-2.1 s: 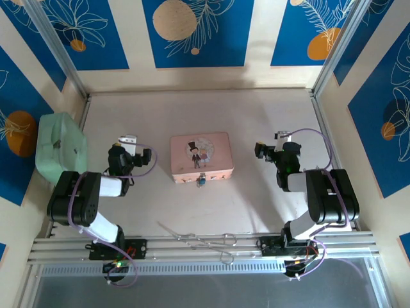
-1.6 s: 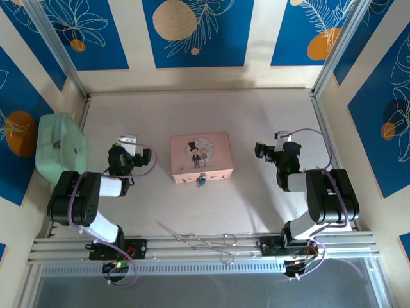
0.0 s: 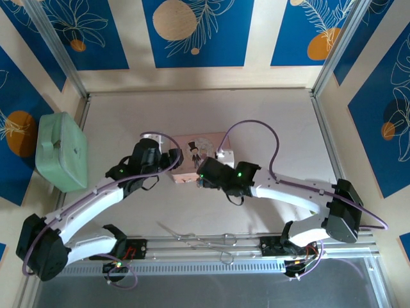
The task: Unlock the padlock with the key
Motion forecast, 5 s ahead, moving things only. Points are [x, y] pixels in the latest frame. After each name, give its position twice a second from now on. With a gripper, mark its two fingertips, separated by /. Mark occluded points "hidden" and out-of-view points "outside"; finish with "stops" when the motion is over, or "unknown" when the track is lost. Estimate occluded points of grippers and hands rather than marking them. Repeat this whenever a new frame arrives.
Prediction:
small silver key: [199, 185] hidden hidden hidden hidden hidden hidden hidden hidden [205, 180] [206, 179]
robot's left gripper: [164, 152]/[179, 151] [167, 164]/[178, 161] [167, 168]/[178, 164] [171, 176]/[184, 171] [176, 171]/[189, 166] [176, 164]/[189, 159] [173, 165]/[183, 161] [180, 166]/[188, 164] [179, 171]/[187, 169] [187, 177]/[197, 177] [196, 183]/[204, 184]
robot's right gripper: [206, 170]/[227, 171] [196, 176]/[210, 176] [193, 180]/[207, 179] [195, 174]/[207, 173] [198, 169]/[210, 168] [198, 167]/[209, 167] [198, 169]/[208, 170] stops

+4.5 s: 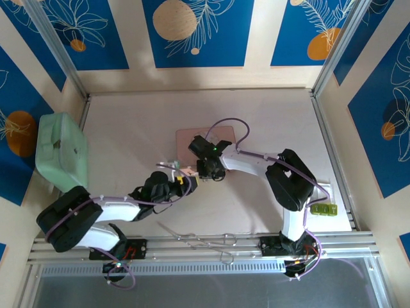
robot's left gripper: [186, 177]/[197, 177] [196, 183]/[204, 184] [204, 179]/[210, 180] [206, 180]/[209, 180] [208, 180]/[208, 180] [209, 178]/[209, 178] stops
robot's right gripper: [201, 170]/[207, 170] [201, 171]/[206, 171] [201, 171]/[206, 172] [201, 171]/[206, 172] [199, 170]/[207, 171] [206, 164]/[216, 168] [205, 160]/[210, 163] stops

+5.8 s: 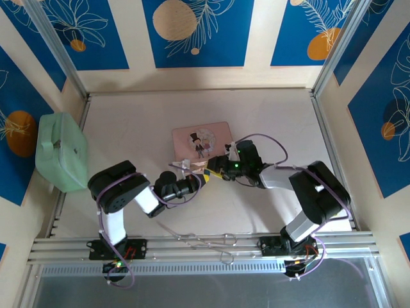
small blue padlock: [207, 172] [207, 172] [207, 172] [207, 172] [206, 171] [206, 170] [204, 168] [204, 167] stops
robot's left gripper: [207, 175]/[207, 175] [207, 175]/[207, 175] [207, 175]/[207, 175] [207, 175]/[207, 175] [206, 174]/[206, 174] [206, 173]/[206, 173] [205, 172]/[205, 172] [203, 172]/[206, 170] [202, 174]/[204, 172] [201, 172]/[203, 170] [201, 169]/[203, 167]
robot's right gripper: [205, 163]/[210, 167] [204, 161]/[209, 165] [203, 161]/[209, 166] [202, 162]/[208, 166] [202, 163]/[207, 166] [201, 163]/[207, 167] [203, 163]/[205, 165] [204, 162]/[204, 163] stops

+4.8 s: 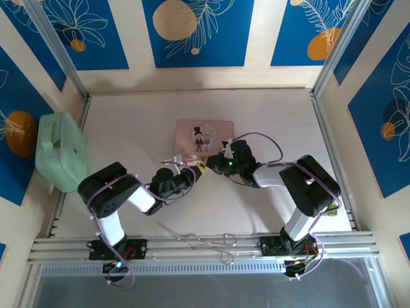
pink tin box: [204, 143] [204, 143] [204, 142] [203, 142] [200, 142] [200, 142] [200, 142] [200, 143] [200, 148] [200, 152] [201, 155]
robot's left gripper: [201, 170]/[203, 168] [202, 169]/[203, 168] [202, 168]/[202, 168] [204, 170]/[204, 170] [209, 177]/[211, 177] [173, 167]/[182, 165] [180, 174]/[189, 171] [169, 158]/[180, 154] [163, 151]/[175, 147] [166, 153]/[177, 148] [168, 152]/[178, 148]
robot's right gripper: [204, 161]/[204, 161] [204, 161]/[204, 161] [203, 160]/[203, 160] [202, 161]/[202, 161] [198, 163]/[198, 163] [197, 163]/[197, 163] [197, 164]/[197, 164] [199, 165]/[199, 165] [202, 170]/[202, 170] [203, 175]/[205, 175] [207, 175]/[215, 175]

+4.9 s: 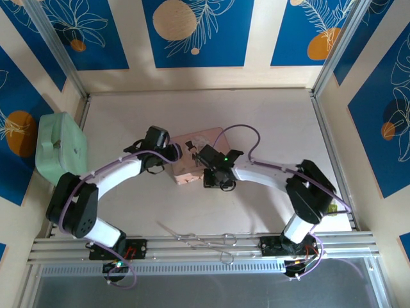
robot's left gripper: [166, 154]/[178, 150] [172, 146]/[182, 143] [168, 143]/[178, 139] [169, 162]/[179, 157] [169, 161]/[179, 156] [169, 161]/[178, 157] [182, 162]/[188, 160] [185, 164]/[191, 162] [183, 166]/[192, 162] [172, 158]/[186, 152] [170, 161]/[184, 157]
robot's right gripper: [205, 178]/[214, 179] [215, 173]/[215, 173] [203, 177]/[213, 175] [201, 176]/[209, 175] [206, 173]/[208, 172] [201, 177]/[211, 175] [210, 170]/[210, 170] [202, 171]/[203, 171] [202, 162]/[210, 161] [232, 137]/[244, 140] [230, 144]/[240, 146]

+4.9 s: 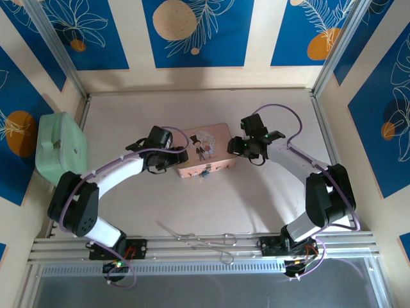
robot's right gripper: [230, 143]/[240, 145] [231, 145]/[235, 146] [226, 152]/[234, 153] [206, 157]/[220, 156] [192, 175]/[204, 173] [190, 174]/[203, 172] [190, 174]/[203, 172] [190, 169]/[204, 167] [192, 169]/[204, 167] [192, 168]/[206, 167] [196, 172]/[209, 173]

